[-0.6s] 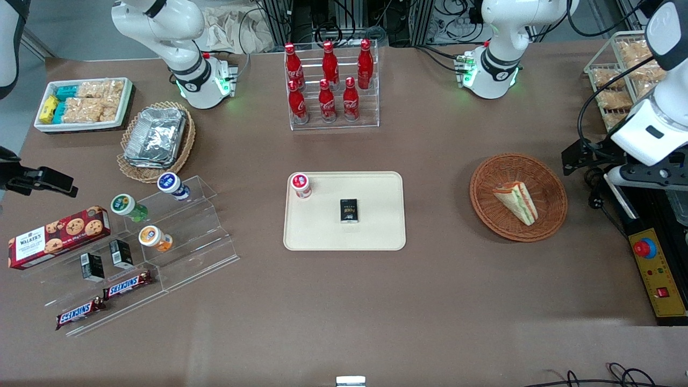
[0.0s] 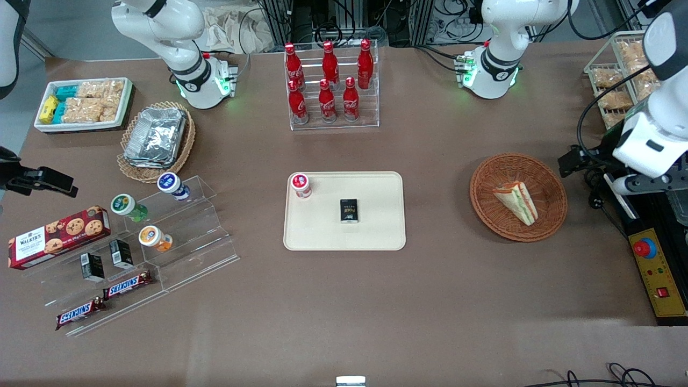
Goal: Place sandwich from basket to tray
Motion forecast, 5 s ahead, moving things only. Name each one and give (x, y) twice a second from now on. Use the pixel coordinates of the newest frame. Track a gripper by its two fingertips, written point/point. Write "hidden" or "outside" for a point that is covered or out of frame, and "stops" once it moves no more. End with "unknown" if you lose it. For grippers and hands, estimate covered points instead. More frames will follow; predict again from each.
wrapped triangular sandwich: (517, 201) (517, 201) (517, 201) (517, 201) (517, 201) (519, 202) (531, 204) (563, 186) (492, 186) (418, 206) (393, 218)
gripper: (561, 175)/(602, 170) (536, 194)/(563, 175) (524, 197)/(543, 176) (511, 202)/(529, 182) (505, 205)/(520, 186) (507, 202)/(513, 194) (521, 198)/(526, 194) (554, 177)/(562, 173) (487, 164)/(496, 163) (409, 183)/(416, 183) (388, 206)/(394, 205)

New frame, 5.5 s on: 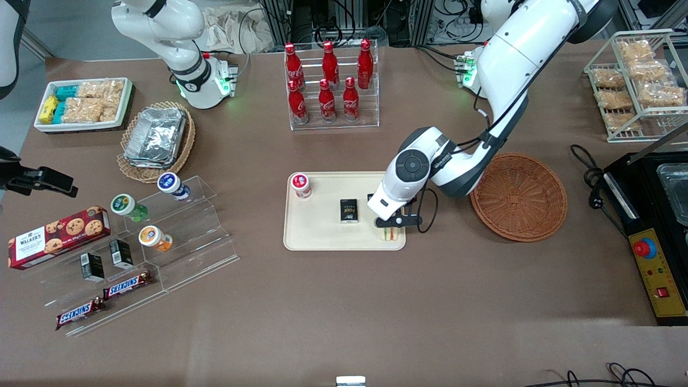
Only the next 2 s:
gripper: (380, 206)/(393, 206) (370, 211)/(399, 207) (406, 210)/(439, 201) (499, 177)/(538, 168) (561, 159)/(606, 159)

